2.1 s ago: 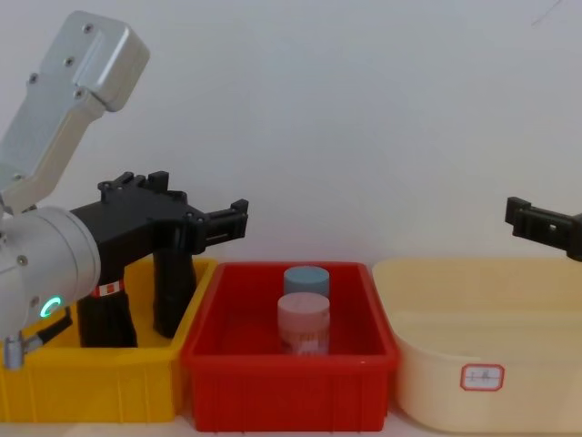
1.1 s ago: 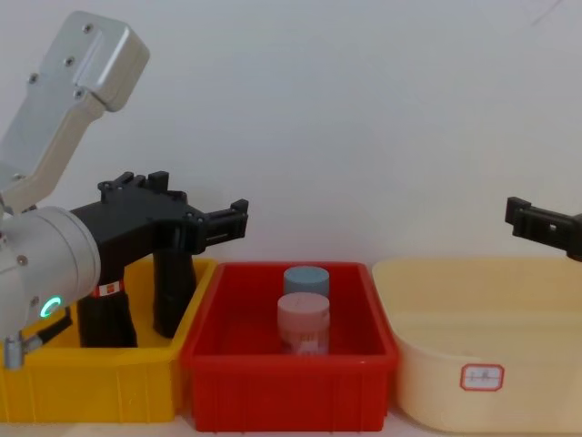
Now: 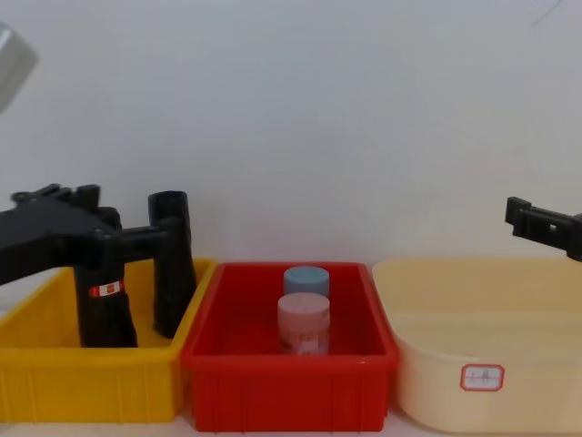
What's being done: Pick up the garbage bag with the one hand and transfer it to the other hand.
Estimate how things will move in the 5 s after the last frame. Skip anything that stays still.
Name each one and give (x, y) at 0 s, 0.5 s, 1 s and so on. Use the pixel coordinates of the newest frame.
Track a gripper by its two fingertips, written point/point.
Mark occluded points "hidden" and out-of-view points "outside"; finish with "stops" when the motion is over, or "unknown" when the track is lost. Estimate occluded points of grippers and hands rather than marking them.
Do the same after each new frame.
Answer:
black garbage bag roll with red label: (102, 287) (102, 287) (102, 287) (102, 287) (102, 287) (102, 287) (102, 287) (102, 287) (103, 286) (111, 282) (118, 265)
robot's left gripper: (99, 193)/(169, 227) (53, 201)/(119, 232) (31, 211)/(96, 241) (30, 229)/(93, 257) (57, 232)/(119, 258) (65, 228)/(127, 254) (79, 228)/(140, 253) (74, 234)/(134, 261) (87, 236)/(132, 257) (113, 231)/(139, 245) (121, 217)/(143, 230)

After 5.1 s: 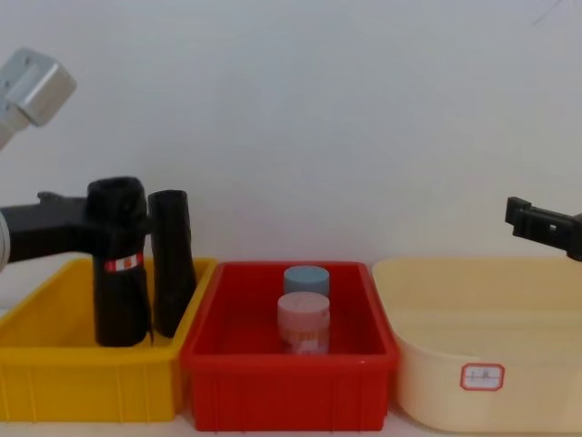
black garbage bag roll with red label: (120, 262) (156, 182) (234, 122) (307, 102) (373, 92) (405, 87) (412, 89) (418, 92) (428, 92) stops
robot's left gripper: (124, 209)/(146, 221) (157, 125)/(178, 134) (237, 55)/(258, 62) (320, 35)/(343, 40) (380, 22)/(404, 25) (415, 16)/(440, 18) (424, 18)/(449, 19) (432, 20)/(458, 22) (442, 19)/(469, 20) (443, 17)/(470, 17) (440, 17)/(467, 16)
robot's right gripper: (508, 205)/outside (508, 204)/outside (491, 186)/(567, 170) (461, 171)/(525, 151) (419, 156)/(469, 133) (396, 157)/(440, 133) (402, 162)/(447, 137) (391, 162)/(437, 136) (379, 147)/(420, 128) (376, 132)/(407, 121) (369, 128)/(408, 114)

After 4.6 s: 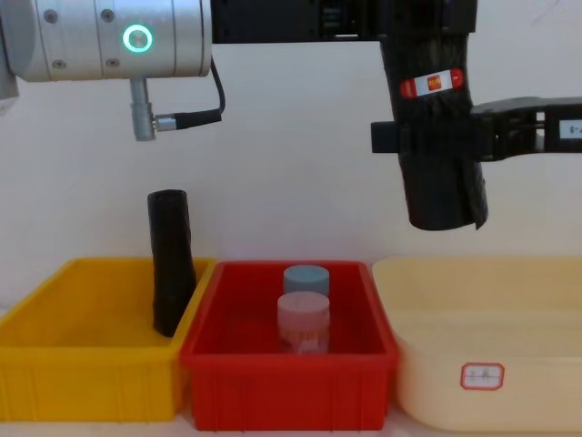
black garbage bag roll with red label: (433, 89) (431, 89) (429, 89) (426, 92) (432, 93) (458, 90) (498, 103) (528, 128) (531, 227) (533, 306) (531, 322)
robot's left gripper: (442, 17)/(469, 17) (439, 17)/(467, 16) (437, 18)/(464, 16) (429, 18)/(480, 14) (415, 20)/(487, 15) (357, 33)/(422, 31) (263, 44)/(321, 42) (189, 59)/(248, 61) (125, 86)/(192, 93) (72, 112)/(145, 123) (50, 124)/(125, 136)
robot's right gripper: (373, 131)/(409, 118) (370, 126)/(405, 114) (371, 126)/(396, 117) (369, 130)/(394, 120) (372, 130)/(397, 120) (402, 126)/(427, 117) (445, 135)/(472, 127) (477, 155)/(506, 148) (491, 174)/(524, 166) (485, 184)/(545, 170) (465, 165)/(526, 148)

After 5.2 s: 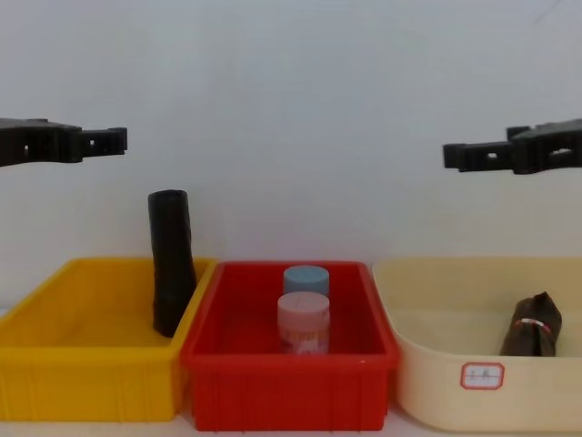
robot's right gripper: (442, 152)/(502, 133) (368, 169)/(422, 145) (325, 217)/(376, 192) (300, 247)/(349, 221) (278, 269)/(324, 236) (272, 281)/(317, 246) (268, 294)/(312, 260) (265, 310)/(309, 277) (266, 316)/(310, 285) (267, 325)/(311, 295) (273, 326)/(305, 305)

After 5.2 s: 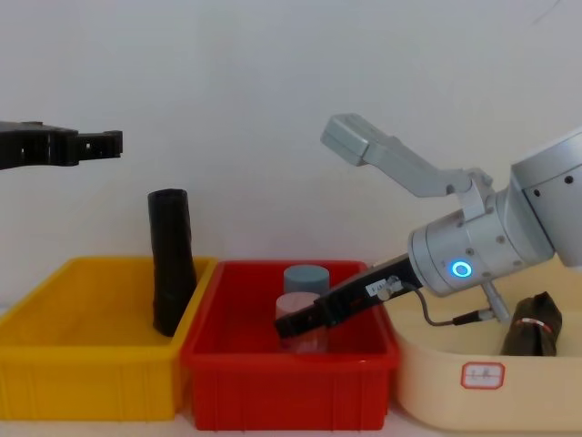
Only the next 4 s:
toothpick jar with pink lid: (302, 335) (313, 297) (323, 259) (334, 220) (389, 213) (444, 205) (424, 273) (413, 313) (413, 313)
robot's right gripper: (275, 326)/(303, 306) (277, 322)/(306, 303) (285, 279)/(315, 262) (310, 199)/(342, 187) (377, 137)/(411, 128) (421, 183)/(456, 173) (424, 230)/(472, 215) (425, 243)/(476, 226) (435, 225)/(487, 207)

